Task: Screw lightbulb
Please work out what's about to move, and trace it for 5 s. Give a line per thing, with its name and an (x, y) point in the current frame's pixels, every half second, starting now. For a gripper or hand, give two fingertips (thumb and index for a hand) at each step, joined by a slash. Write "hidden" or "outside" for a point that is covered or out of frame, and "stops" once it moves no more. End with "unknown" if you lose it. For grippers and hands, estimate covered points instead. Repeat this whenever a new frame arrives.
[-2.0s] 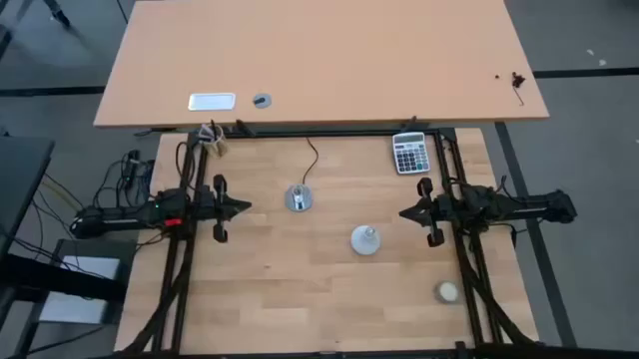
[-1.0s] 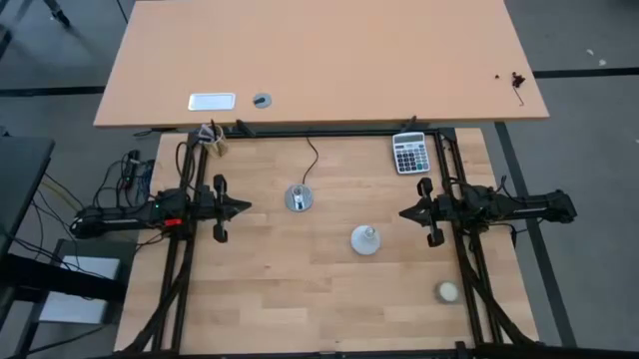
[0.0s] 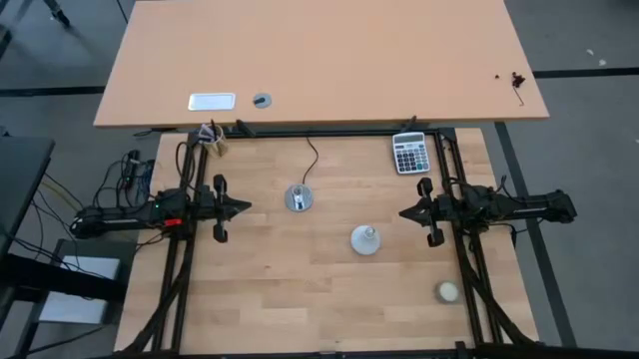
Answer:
robot's right gripper: (399, 214)/(399, 213) (399, 208)/(399, 207) (398, 208)/(397, 207) (393, 210)/(392, 204) (386, 214)/(385, 206) (384, 214)/(382, 206) (375, 218)/(375, 206) (368, 221)/(369, 203) (367, 231)/(368, 214) (365, 240)/(366, 223) (367, 237)/(368, 227)

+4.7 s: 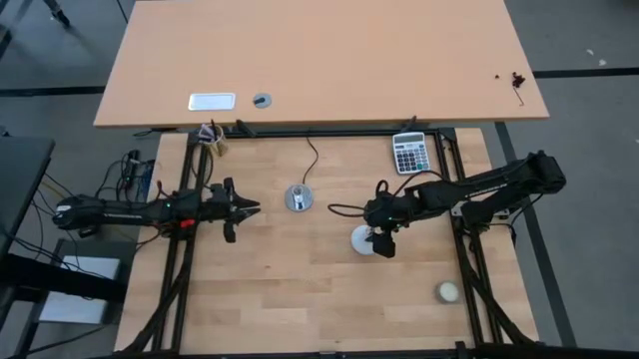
white light bulb: (365, 239) (364, 240) (362, 241) (362, 242) (361, 242) (361, 242) (360, 243) (355, 238) (337, 204) (322, 177) (319, 182)
robot's left gripper: (260, 205)/(260, 210) (262, 206)/(262, 212) (261, 203)/(261, 209) (261, 204)/(261, 210) (261, 205)/(261, 211) (261, 205)/(261, 211) (264, 207)/(264, 213) (268, 207)/(268, 213) (271, 198)/(271, 205) (312, 189)/(312, 196) (331, 191)/(331, 199)
robot's right gripper: (366, 241)/(368, 225) (367, 235)/(368, 228) (356, 225)/(356, 217) (363, 225)/(363, 217) (383, 243)/(384, 228) (365, 247)/(368, 232) (356, 236)/(358, 224) (350, 233)/(351, 225) (333, 194)/(335, 183) (341, 173)/(344, 161) (339, 177)/(341, 165)

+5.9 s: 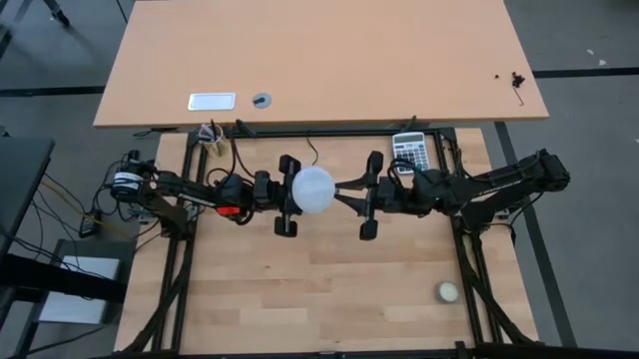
white light bulb: (313, 189) (310, 192) (311, 192) (314, 192) (310, 190) (313, 185) (319, 179) (313, 178) (306, 176) (302, 175) (302, 177)
robot's left gripper: (319, 185)/(319, 193) (328, 192)/(327, 200) (328, 196)/(328, 204) (328, 195)/(326, 209) (327, 190)/(325, 206) (328, 188)/(326, 200) (331, 182)/(330, 194) (313, 181)/(313, 192) (309, 177)/(310, 187) stops
robot's right gripper: (331, 194)/(333, 185) (323, 197)/(324, 189) (322, 201)/(323, 192) (322, 203)/(323, 195) (317, 211)/(318, 203) (331, 206)/(332, 198) (340, 204)/(341, 197) (343, 201)/(343, 198) (339, 196)/(340, 195) stops

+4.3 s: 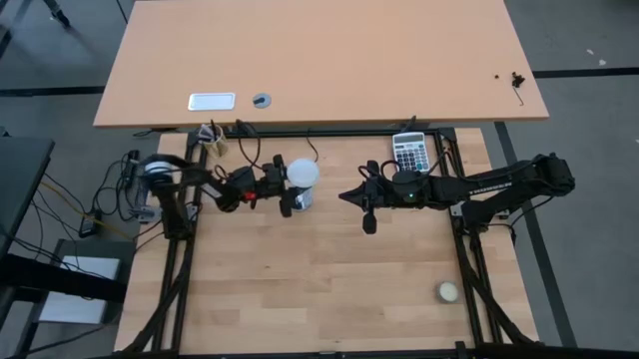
white light bulb: (303, 175) (302, 177) (309, 181) (320, 186) (322, 190) (316, 193) stops
round lamp socket with cord: (299, 197) (299, 198) (304, 201) (314, 206) stops
robot's left gripper: (310, 175)/(312, 184) (306, 179)/(308, 187) (317, 182)/(319, 190) (327, 189)/(328, 198) (328, 192)/(328, 201) (325, 194)/(326, 204) (323, 194)/(323, 205) (322, 194)/(323, 205) (315, 198)/(315, 209) (302, 191)/(302, 203) (300, 191)/(301, 203)
robot's right gripper: (339, 196)/(339, 195) (339, 195)/(339, 195) (339, 195)/(339, 194) (339, 194)/(339, 193) (326, 181)/(327, 180) (311, 189)/(311, 188) (315, 190)/(315, 189) (313, 188)/(313, 188) stops

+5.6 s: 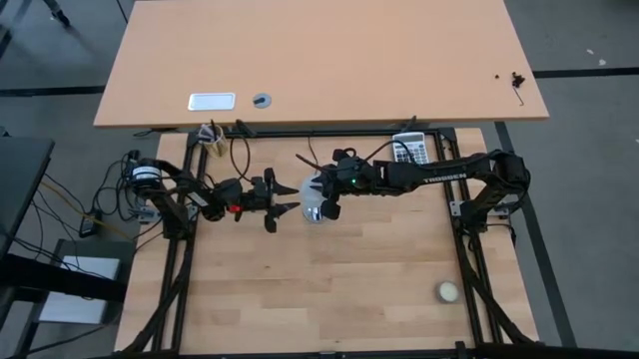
robot's left gripper: (300, 191)/(301, 203) (300, 190)/(301, 202) (294, 185)/(294, 197) (316, 185)/(316, 185) (317, 188)/(317, 188) (317, 188)/(317, 188) (316, 187)/(316, 187) (312, 185)/(312, 185) (311, 200)/(311, 200) (309, 198)/(309, 198) (307, 195)/(307, 195)
robot's right gripper: (311, 186)/(313, 181) (314, 183)/(315, 178) (312, 185)/(314, 177) (312, 181)/(313, 181) (312, 181)/(312, 180) (314, 175)/(315, 173) (317, 178)/(317, 177) (317, 178)/(318, 177) (321, 167)/(321, 166) (325, 166)/(325, 166) (325, 172)/(325, 171)

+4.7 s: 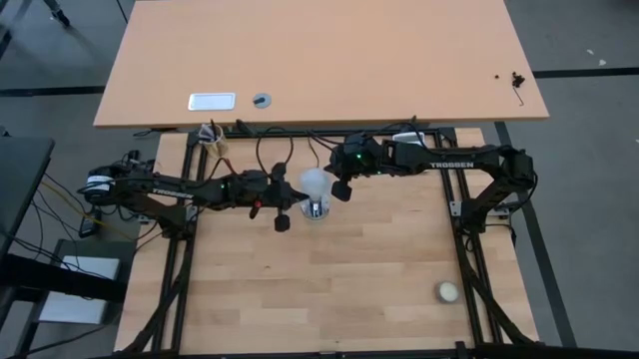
white light bulb: (315, 184) (313, 179) (321, 183) (338, 175) (356, 163) (371, 154) (375, 154) (379, 154) (377, 153) (351, 155) (334, 157)
hand on the right: outside outside outside outside outside outside outside (445, 349)/(445, 333) (432, 343)/(433, 328) outside outside
robot's right gripper: (325, 169)/(325, 168) (325, 174)/(325, 173) (320, 182)/(320, 182) (325, 183)/(326, 181) (344, 169)/(347, 160) (373, 160)/(375, 146) (388, 151)/(388, 139) (388, 154)/(388, 140) (385, 161)/(385, 148) (361, 163)/(362, 154) (322, 178)/(321, 169)

